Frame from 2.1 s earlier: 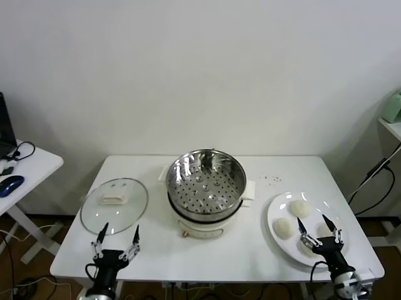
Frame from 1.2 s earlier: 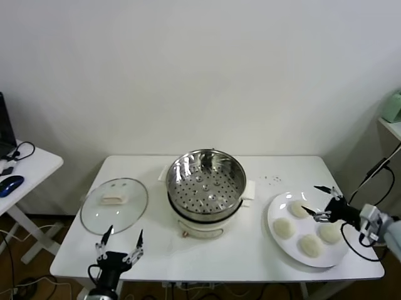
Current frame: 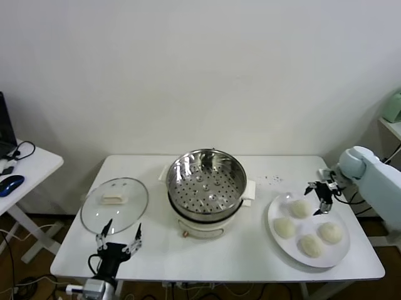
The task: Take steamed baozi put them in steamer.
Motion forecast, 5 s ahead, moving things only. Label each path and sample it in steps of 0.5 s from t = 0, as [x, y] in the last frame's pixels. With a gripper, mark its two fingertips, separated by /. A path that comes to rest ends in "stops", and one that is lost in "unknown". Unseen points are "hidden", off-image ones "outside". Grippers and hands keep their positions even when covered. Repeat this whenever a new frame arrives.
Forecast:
white steamed baozi: [300, 209] [300, 209] [300, 209] [298, 201] [280, 174] [251, 160] [221, 162] [211, 169] stops
robot's left gripper: [110, 222]/[138, 225] [109, 222]/[137, 225] [109, 222]/[136, 225] [109, 222]/[136, 225] [109, 222]/[137, 225] [110, 222]/[138, 225] [110, 220]/[138, 223] [110, 218]/[138, 221] [107, 215]/[135, 217] [105, 213]/[134, 215] [108, 210]/[136, 214]
robot's right gripper: [303, 196]/[311, 216] [297, 199]/[305, 219] [296, 202]/[303, 220] [294, 195]/[301, 212] [271, 161]/[282, 178] [231, 148]/[249, 160] [206, 161]/[225, 167] [201, 170]/[220, 173] [200, 172]/[220, 175] [201, 164]/[223, 167] [237, 157]/[255, 175]

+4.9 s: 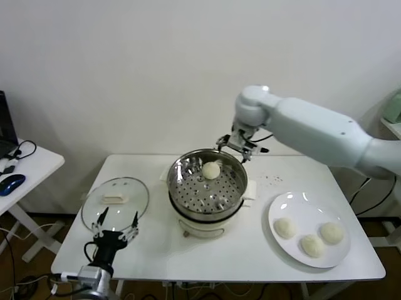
white steamed baozi: [284, 228] [284, 228] [284, 228] [284, 228] [283, 228] [281, 225] [286, 209] [276, 169] [231, 157] [217, 168] [203, 178]
robot's left gripper: [106, 210]/[134, 213] [113, 211]/[141, 216] [112, 214]/[140, 219] [111, 216]/[139, 221] [110, 217]/[138, 221] [110, 218]/[138, 222] [107, 217]/[135, 220] [105, 219]/[133, 221] [101, 222]/[130, 223] [99, 216]/[129, 218] [100, 214]/[130, 216]
robot's right gripper: [226, 155]/[246, 170] [280, 179]/[291, 202] [294, 208]/[302, 231] [287, 215]/[293, 237] [283, 218]/[288, 240] [282, 219]/[286, 237] [288, 200]/[291, 218] [274, 161]/[275, 179] [228, 153]/[230, 170] [201, 167]/[203, 183] [192, 178]/[194, 194]

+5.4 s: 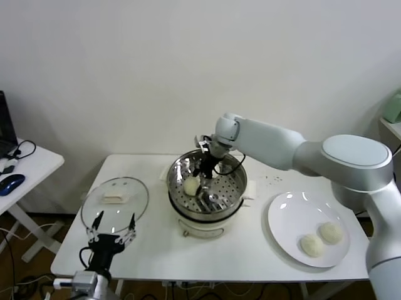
white steamed baozi: [311, 246] [311, 246] [311, 246] [311, 246] [311, 246] [311, 246] [312, 246] [311, 245] [305, 230] [280, 208] [246, 187]
robot's right gripper: [192, 180]/[195, 196] [192, 176]/[196, 195] [217, 160]/[224, 181] [273, 183]/[284, 207] [304, 214]/[317, 240] [309, 230]/[322, 255] [305, 236]/[318, 260] [306, 239]/[316, 258] [302, 227]/[312, 246] [277, 185]/[291, 202] [237, 166]/[257, 172]

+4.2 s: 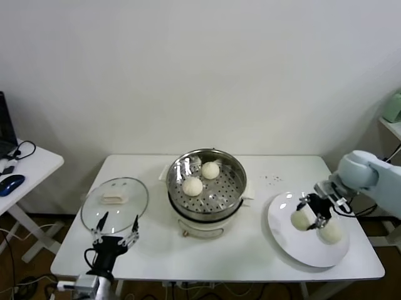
white steamed baozi: [301, 220] [266, 200] [232, 179] [217, 188] [210, 202] stops
robot's left gripper: [106, 215]/[134, 217] [105, 215]/[134, 217] [102, 218]/[131, 219] [100, 223]/[129, 224] [105, 218]/[134, 220] [107, 217]/[135, 219] [107, 217]/[135, 218] [108, 213]/[136, 214] [109, 209]/[138, 211] [108, 212]/[137, 214] [106, 216]/[134, 217]
robot's right gripper: [294, 213]/[305, 231] [262, 173]/[280, 186] [222, 171]/[242, 174] [202, 193]/[222, 192] [200, 206]/[219, 204] [202, 207]/[222, 206] [199, 205]/[225, 203] [208, 181]/[234, 184] [263, 162]/[280, 182] [313, 196]/[325, 219] [332, 217]/[342, 241]

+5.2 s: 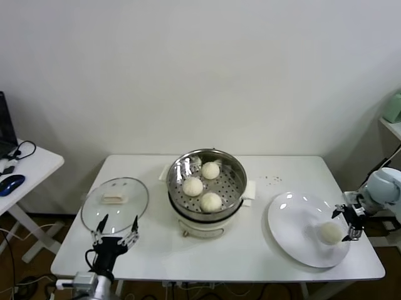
white steamed baozi: [331, 232] [330, 231] [330, 230] [325, 220] [294, 175] [248, 157] [230, 166] [224, 177] [225, 181] [226, 185] [226, 185]
robot's left gripper: [106, 217]/[134, 217] [106, 217]/[134, 218] [108, 216]/[136, 217] [108, 216]/[136, 216] [113, 212]/[141, 213] [112, 210]/[140, 212] [109, 204]/[138, 205] stops
robot's right gripper: [332, 219]/[341, 243] [326, 222]/[335, 246] [326, 224]/[333, 244] [323, 217]/[329, 236] [300, 176]/[303, 194] [251, 147]/[252, 164] [223, 158]/[223, 174] [225, 173]/[226, 188] [225, 177]/[227, 193] [224, 176]/[226, 195] [221, 162]/[223, 181]

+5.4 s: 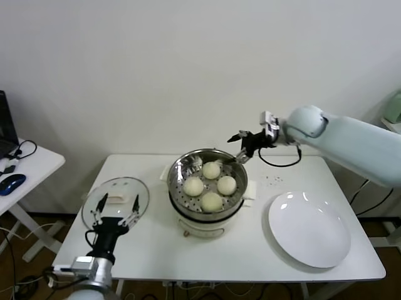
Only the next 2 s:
robot's left gripper: [106, 198]/[136, 198] [101, 191]/[131, 193] [98, 195]/[127, 196] [92, 197]/[121, 197] [86, 201]/[117, 200]
robot's right gripper: [225, 145]/[222, 166] [247, 140]/[236, 160] [261, 145]/[243, 161] [284, 170]/[261, 177] [295, 195]/[271, 198]

